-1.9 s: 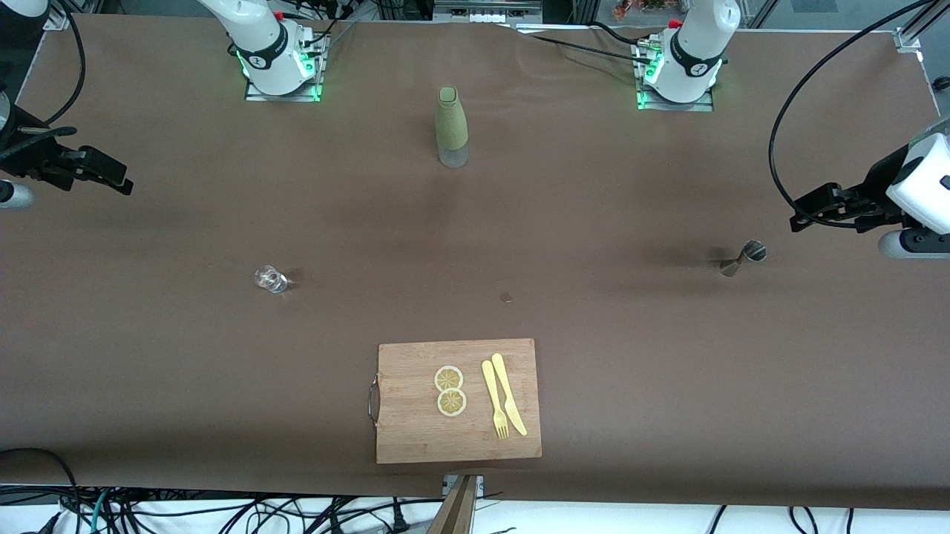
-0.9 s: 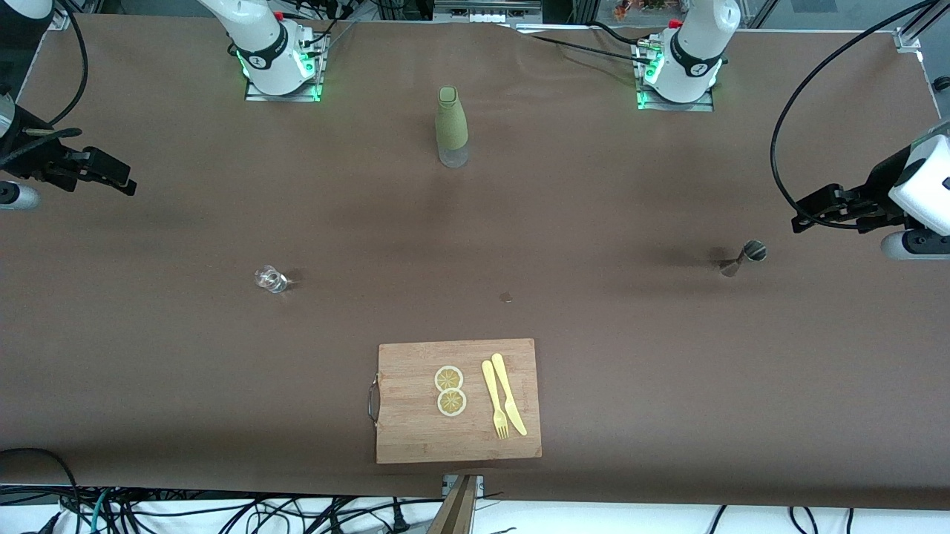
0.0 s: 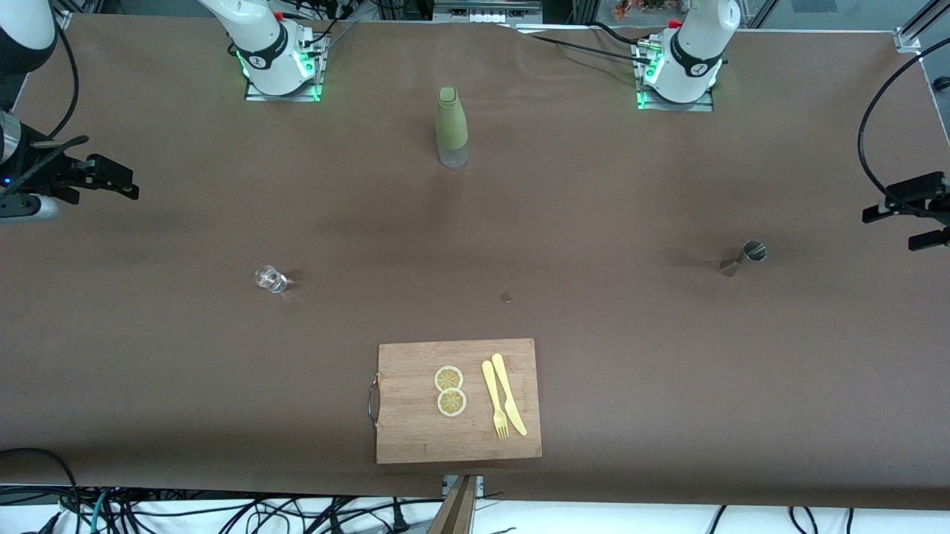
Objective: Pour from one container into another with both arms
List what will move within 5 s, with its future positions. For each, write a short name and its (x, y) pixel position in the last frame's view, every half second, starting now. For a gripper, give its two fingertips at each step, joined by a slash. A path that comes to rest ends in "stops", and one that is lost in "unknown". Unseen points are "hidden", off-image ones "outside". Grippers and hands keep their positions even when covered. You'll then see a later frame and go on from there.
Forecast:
small clear glass: (272, 279) (272, 279) (272, 279) (272, 279) (272, 279) (272, 279) (272, 279) (272, 279) (272, 279) (281, 280) (291, 282)
metal jigger: (744, 258) (744, 258) (744, 258) (744, 258) (744, 258) (744, 258) (743, 258) (742, 258) (741, 258) (707, 268) (673, 278)
robot's left gripper: (863, 218)/(906, 243) (861, 206)/(876, 248) (834, 213)/(832, 258) (791, 223)/(792, 264) (778, 232)/(785, 271) (752, 238)/(758, 276) (740, 239)/(744, 277) (737, 240)/(742, 277) (733, 252)/(734, 265) (731, 253)/(731, 263) (699, 262)/(699, 272)
robot's right gripper: (79, 199)/(134, 195) (100, 227)/(142, 199) (146, 260)/(162, 218) (191, 298)/(192, 255) (235, 307)/(229, 269) (257, 298)/(248, 263) (273, 297)/(265, 263) (289, 294)/(280, 261) (292, 285)/(287, 267) (293, 278)/(290, 270) (296, 273)/(294, 268)

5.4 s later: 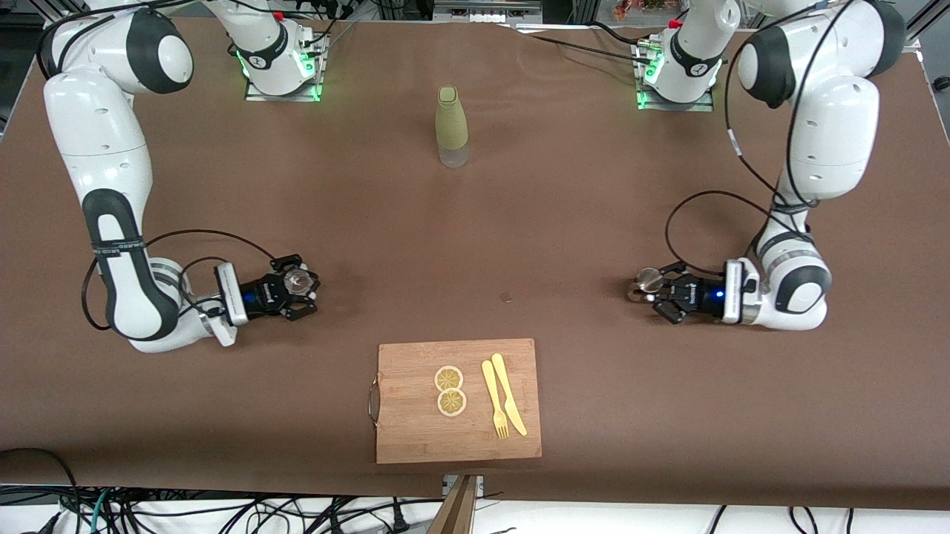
small clear glass: (300, 283) (347, 286) (394, 288) (437, 290) (455, 286) (465, 280) stops
metal jigger: (643, 286) (591, 286) (538, 285) (491, 284) (482, 282) stops
robot's left gripper: (636, 281)/(635, 291) (561, 288)/(560, 298) (502, 284)/(501, 294) (489, 281)/(488, 291) (478, 280)/(477, 290) stops
robot's right gripper: (326, 278)/(324, 273) (386, 295)/(384, 289) (439, 298)/(438, 291) (462, 291)/(461, 285) (479, 287)/(478, 281) stops

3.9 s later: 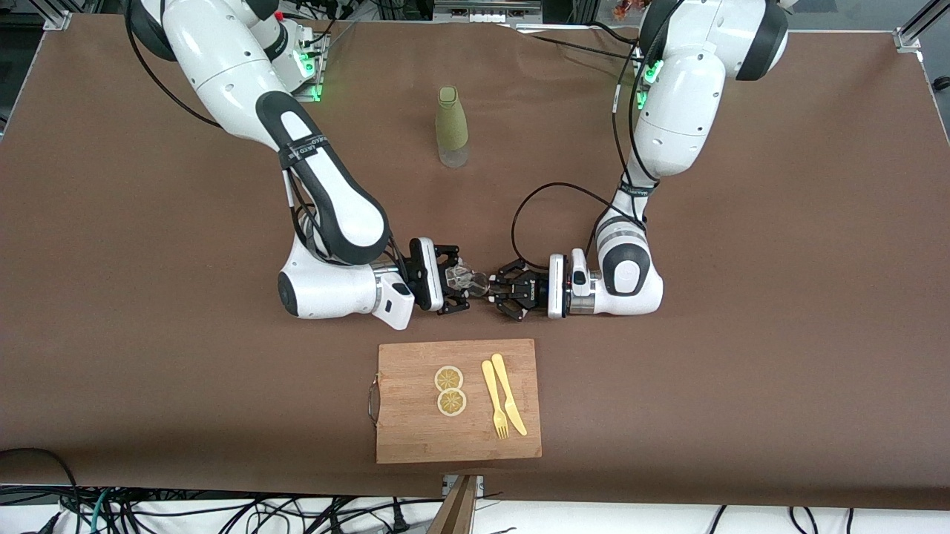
small clear glass: (465, 277) (465, 277) (466, 277) (466, 277) (468, 277) (438, 277) (370, 282) (301, 285) (268, 279) stops
metal jigger: (482, 285) (482, 285) (482, 285) (482, 285) (482, 285) (488, 287) (530, 290) (610, 286) (675, 271) (698, 261) (702, 258)
robot's left gripper: (476, 284)/(476, 294) (476, 285)/(476, 294) (476, 285)/(476, 294) (476, 285)/(476, 294) (476, 285)/(476, 294) (479, 285)/(478, 294) (520, 288)/(519, 298) (606, 283)/(605, 293) (667, 268)/(667, 277) (692, 258)/(692, 267) (693, 255)/(693, 263)
robot's right gripper: (475, 280)/(474, 274) (476, 280)/(476, 274) (477, 280)/(476, 274) (478, 281)/(477, 275) (484, 280)/(483, 273) (461, 278)/(460, 272) (397, 281)/(395, 275) (326, 284)/(324, 277) (296, 279)/(295, 273) stops

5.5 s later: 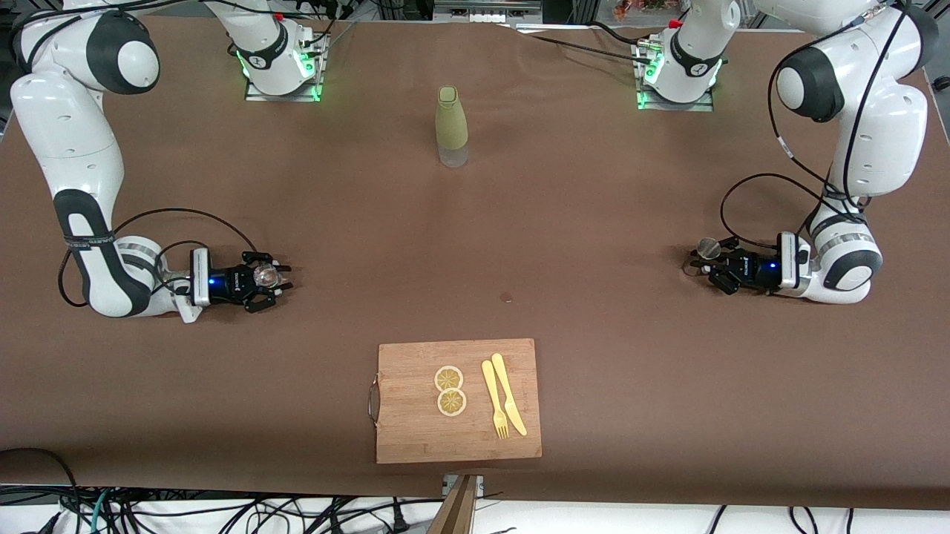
robot's left gripper: (691, 254)/(691, 263) (694, 256)/(694, 264) (696, 257)/(696, 265) (698, 253)/(698, 277) (743, 256)/(741, 293) (819, 239)/(817, 284) (828, 235)/(848, 273) (827, 241)/(880, 270) (842, 240)/(904, 256) (815, 213)/(874, 222) (814, 214)/(873, 223)
robot's right gripper: (292, 283)/(291, 268) (263, 293)/(261, 256) (217, 288)/(216, 250) (167, 280)/(169, 241) (127, 259)/(146, 224) (86, 220)/(133, 200) (91, 181)/(144, 182) (73, 179)/(128, 183) stops

